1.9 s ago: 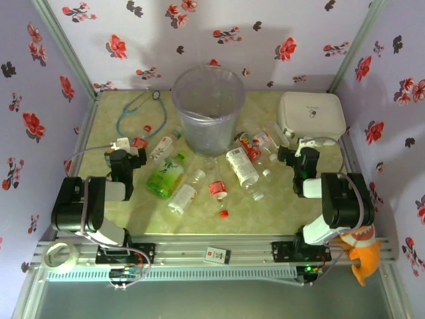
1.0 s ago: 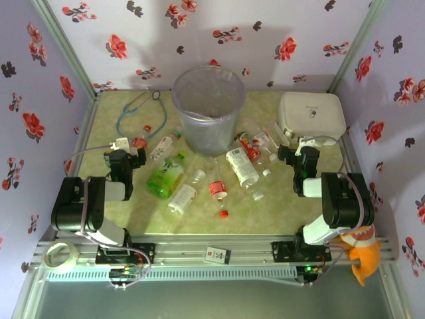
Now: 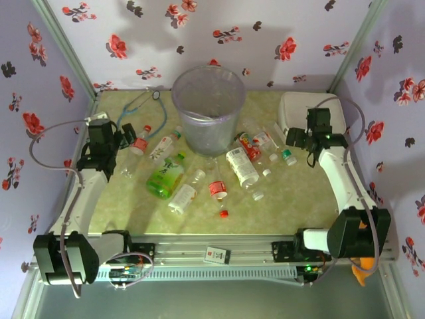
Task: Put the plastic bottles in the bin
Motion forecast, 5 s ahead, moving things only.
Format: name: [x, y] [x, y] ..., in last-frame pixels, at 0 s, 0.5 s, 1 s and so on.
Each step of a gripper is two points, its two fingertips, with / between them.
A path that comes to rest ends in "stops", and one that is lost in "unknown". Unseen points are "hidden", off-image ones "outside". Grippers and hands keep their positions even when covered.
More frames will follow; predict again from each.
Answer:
clear bottle with green neck band: [278, 142] [278, 142] [278, 141] [277, 140] [276, 139] [281, 146] [282, 151] [282, 153] [285, 140] [288, 124] [259, 81]
robot's left gripper: [101, 138]/[126, 129] [111, 139]/[134, 130] [114, 140]/[137, 131] [115, 141]/[138, 131] [116, 140]/[138, 130] [115, 139]/[138, 130] [116, 140]/[138, 131] [115, 141]/[138, 131] [115, 141]/[138, 131] [119, 140]/[141, 129] [134, 139]/[155, 131]
robot's right gripper: [293, 138]/[317, 143] [288, 160]/[305, 160] [284, 156]/[298, 156] [280, 156]/[292, 156] [279, 154]/[288, 154] [279, 165]/[288, 165] [278, 152]/[296, 151] [274, 154]/[291, 153] [275, 154]/[287, 154] [281, 126]/[293, 125] [256, 76]/[267, 76]

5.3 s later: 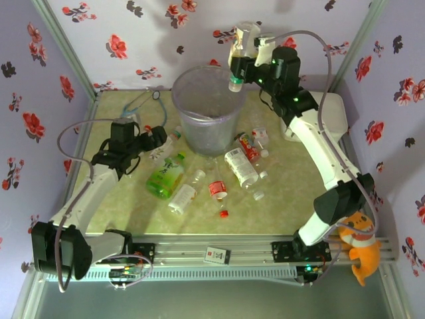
clear bottle with green neck band: [242, 54] [223, 74] [210, 94] [208, 114] [207, 124] stops
clear bottle with red and white label: [259, 132] [259, 132] [259, 132] [259, 132] [259, 132] [259, 132] [259, 132] [260, 131] [262, 129] [268, 110] [268, 83]
robot's left gripper: [140, 140]/[161, 132] [145, 132]/[165, 124] [153, 117]/[172, 107] [157, 110]/[176, 100] [162, 107]/[178, 99] [163, 106]/[179, 99] [166, 104]/[179, 98] stops
robot's right gripper: [235, 58]/[247, 56] [213, 69]/[224, 67] [203, 92]/[215, 90] [201, 98]/[217, 94] [224, 81]/[242, 78] [263, 122]/[281, 123] [256, 131]/[273, 131] [254, 134]/[268, 135] [256, 132]/[267, 133] [262, 114]/[274, 114] [267, 89]/[280, 90]

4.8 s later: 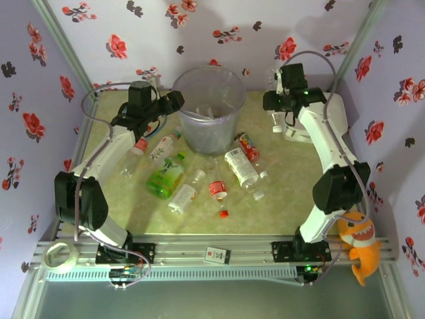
clear bottle with red and white label: [276, 98] [256, 60] [218, 68] [210, 93] [203, 112] stops
red-labelled bottle with white cap: [250, 153] [250, 153] [250, 153] [250, 153] [250, 153] [250, 153] [250, 153] [250, 153] [251, 153] [252, 152] [258, 141]
robot's right gripper: [268, 103]/[281, 103] [248, 66]/[261, 66] [212, 75]/[223, 74] [203, 97]/[215, 94] [200, 101]/[216, 97] [203, 92]/[219, 88] [230, 82]/[249, 77] [259, 133]/[278, 132] [252, 154]/[268, 152] [246, 161]/[262, 159] [248, 163]/[262, 160]

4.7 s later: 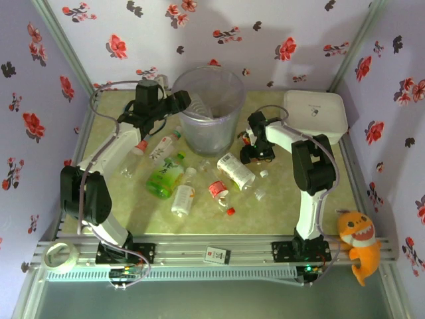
red-labelled bottle with white cap: [253, 152] [261, 133] [270, 114] [267, 74] [229, 69] [215, 85] [215, 101] [217, 114] stops
robot's right gripper: [246, 163]/[262, 161] [250, 161]/[263, 159] [262, 136]/[276, 134] [260, 86]/[275, 84] [217, 73]/[230, 71] [205, 99]/[217, 97] [203, 109]/[218, 105] [201, 108]/[220, 104] [201, 93]/[221, 88] [219, 82]/[241, 74] [245, 144]/[265, 136]

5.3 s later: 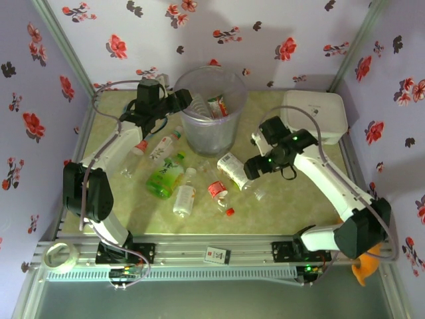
large bottle with white printed label: [239, 174] [239, 174] [239, 174] [240, 173] [248, 165] [266, 145] [269, 108] [246, 69] [229, 64] [223, 78] [218, 91]
robot's right gripper: [250, 173]/[271, 165] [243, 190]/[263, 181] [237, 190]/[256, 180] [238, 191]/[254, 183] [243, 189]/[258, 181] [264, 174]/[281, 170] [266, 123]/[285, 119] [247, 87]/[266, 82] [212, 87]/[229, 80] [210, 107]/[225, 99] [209, 110]/[226, 102]

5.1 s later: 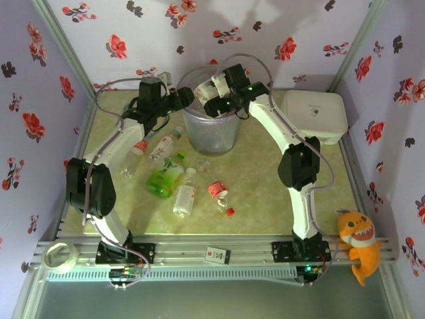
large bottle with white printed label: [216, 94] [224, 108] [225, 112] stops
cola bottle with red cap: [216, 187] [216, 187] [216, 187] [216, 187] [216, 187] [216, 187] [216, 187] [216, 187] [216, 187] [222, 185] [248, 176]
robot's right gripper: [209, 110]/[226, 102] [207, 100]/[227, 91] [220, 87]/[243, 78] [239, 130]/[261, 123] [232, 172]/[252, 166] [215, 187]/[235, 180] [211, 199]/[230, 192] [209, 200]/[226, 192] [212, 200]/[227, 194] [216, 197]/[229, 192] [244, 186]/[258, 183]

